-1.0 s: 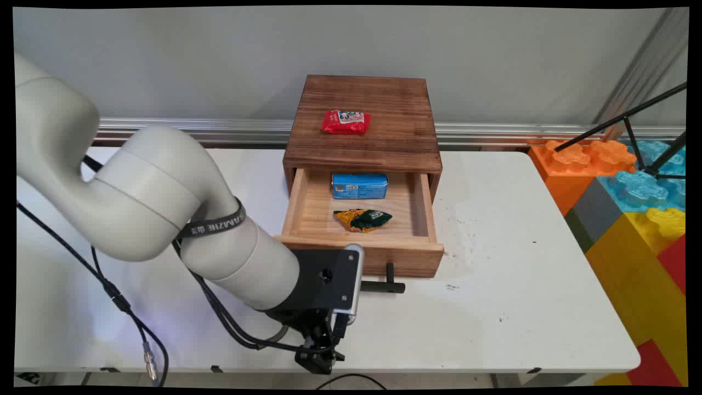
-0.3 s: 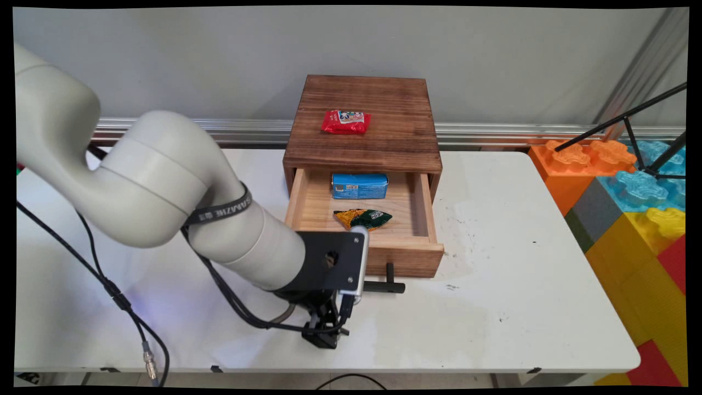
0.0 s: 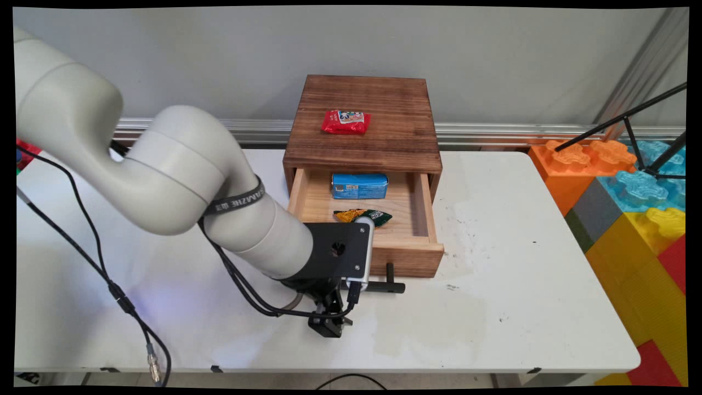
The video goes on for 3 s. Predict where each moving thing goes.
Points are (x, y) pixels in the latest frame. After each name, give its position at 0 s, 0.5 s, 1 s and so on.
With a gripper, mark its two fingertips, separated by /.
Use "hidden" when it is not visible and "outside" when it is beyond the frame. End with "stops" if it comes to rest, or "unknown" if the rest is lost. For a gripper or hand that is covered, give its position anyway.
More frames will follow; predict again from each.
wooden drawer with black handle: (361, 222) (361, 222) (361, 224) (361, 227) (362, 233) (362, 241) (362, 247)
small blue box: (360, 187) (360, 187) (360, 188) (359, 192) (359, 199) (358, 207) (358, 213)
green and yellow snack packet: (362, 219) (362, 220) (362, 222) (362, 226) (362, 234) (361, 245) (360, 252)
black robot gripper: (339, 264)/(337, 289) (348, 268)/(347, 291) (351, 280)/(350, 302) (355, 287)/(354, 309) (357, 297)/(356, 320) (352, 313)/(351, 337) (348, 323)/(347, 347)

